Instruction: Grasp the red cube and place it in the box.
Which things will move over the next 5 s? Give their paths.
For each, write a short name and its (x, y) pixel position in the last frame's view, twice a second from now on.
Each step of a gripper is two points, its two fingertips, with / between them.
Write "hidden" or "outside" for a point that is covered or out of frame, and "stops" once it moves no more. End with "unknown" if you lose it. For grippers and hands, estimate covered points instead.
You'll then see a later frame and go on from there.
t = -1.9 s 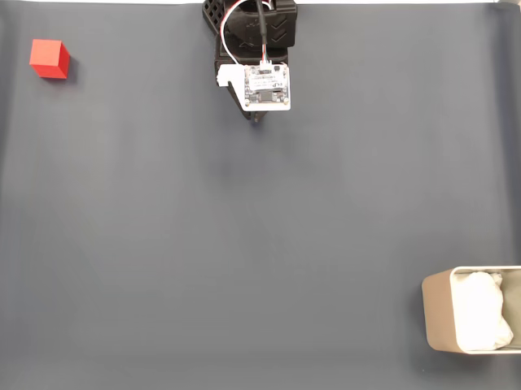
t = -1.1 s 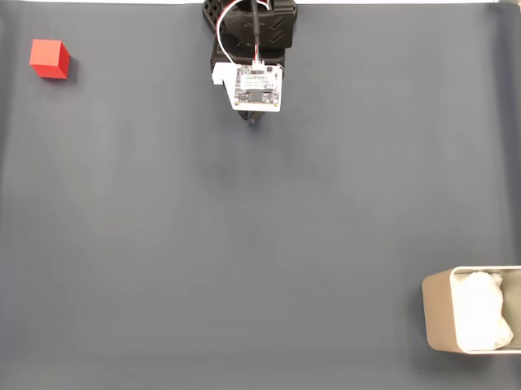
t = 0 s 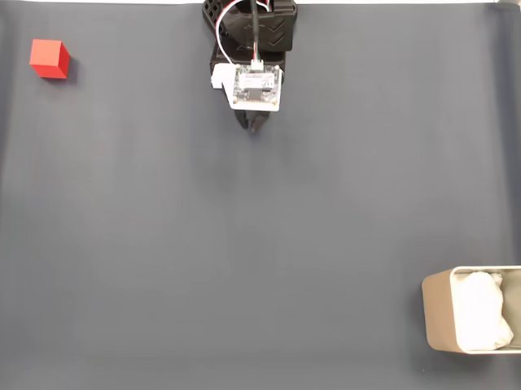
black robot gripper: (246, 128)/(253, 132) (247, 159)/(256, 161) (234, 157)/(243, 158) (185, 156)/(196, 159) (104, 120)/(112, 127) (63, 60)/(68, 69) (56, 19)/(58, 28) (56, 6)/(58, 13) (54, 1)/(60, 31) (56, 2)/(56, 50) (54, 7)/(47, 64)

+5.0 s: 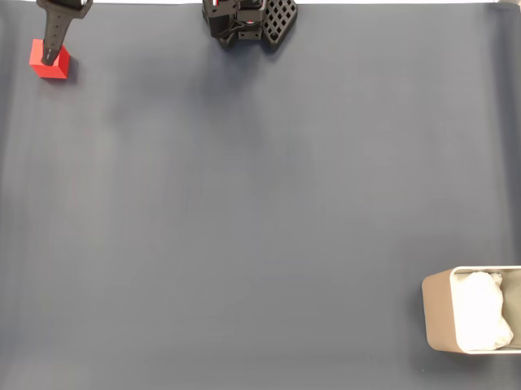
black robot gripper: (54, 7)/(47, 64) (53, 16)/(44, 72) (52, 25)/(41, 78) (51, 31)/(38, 79) (50, 37)/(35, 81) (52, 43)/(36, 86) (53, 50)/(37, 94) (53, 53)/(39, 83) (52, 53)/(41, 60) (49, 50)/(31, 71) (41, 38)/(15, 58)

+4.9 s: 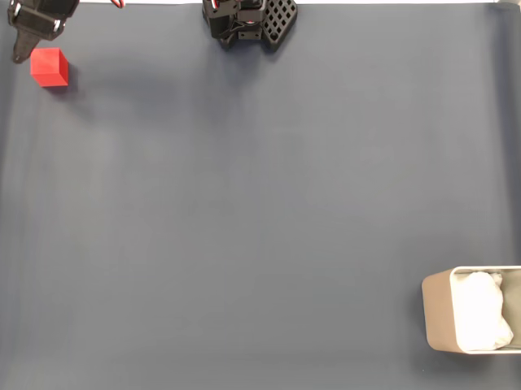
black robot gripper: (42, 40)/(17, 62) (41, 28)/(8, 45) (53, 29)/(26, 50) (63, 35)/(45, 64) (73, 42)/(65, 81) (74, 48)/(72, 93) (70, 54)/(72, 101) (67, 58)/(72, 108) (63, 58)/(65, 107) (57, 58)/(55, 107) (56, 59)/(52, 106)

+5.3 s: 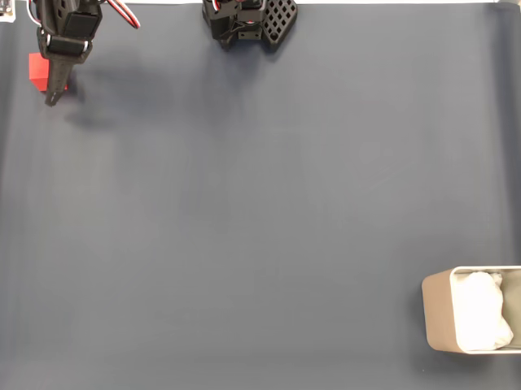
red cube: (48, 71) (47, 75) (51, 77) (52, 83) (43, 101) (67, 149) (157, 204) (272, 218) (364, 231) (436, 251) (484, 265)
black robot gripper: (55, 60)/(50, 105) (51, 62)/(42, 89) (52, 63)/(46, 91) (49, 68)/(48, 97) (35, 84)/(43, 117) (52, 133)/(78, 166) (137, 195)/(179, 216) (250, 217)/(297, 221) (344, 235)/(390, 227) (421, 258)/(464, 244) (473, 275)/(512, 255)

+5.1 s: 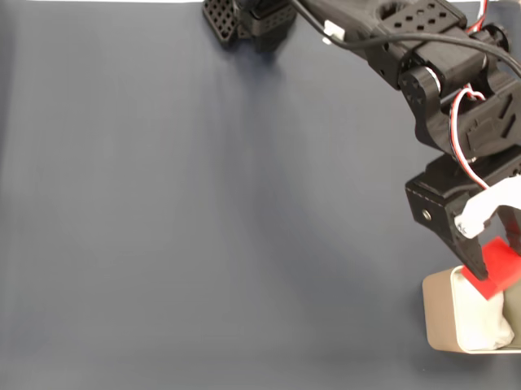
red cube: (493, 268) (511, 289) (516, 296) (516, 297) (519, 300) (502, 305) (485, 310) (471, 314) stops
black robot gripper: (484, 279)/(519, 258) (504, 300)/(519, 278) (509, 308)/(519, 284) (509, 310)/(519, 285) (512, 311)/(519, 284) (511, 315)/(519, 284) (510, 319)/(519, 285) (494, 319)/(507, 286) (421, 306)/(434, 288) (348, 293)/(362, 289) (251, 237)/(263, 239)

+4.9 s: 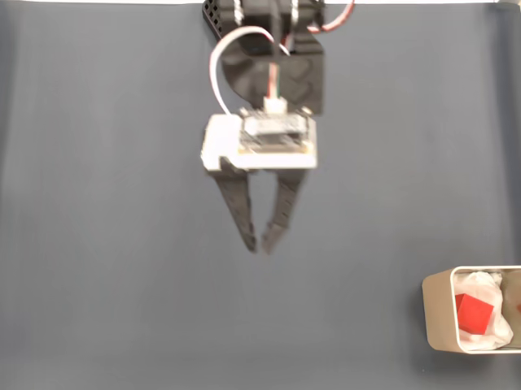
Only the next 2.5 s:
black robot gripper: (253, 251)/(266, 253) (252, 200)/(262, 201) (258, 160)/(268, 160) (256, 141)/(265, 142) (251, 118)/(258, 121) (250, 118)/(257, 122)

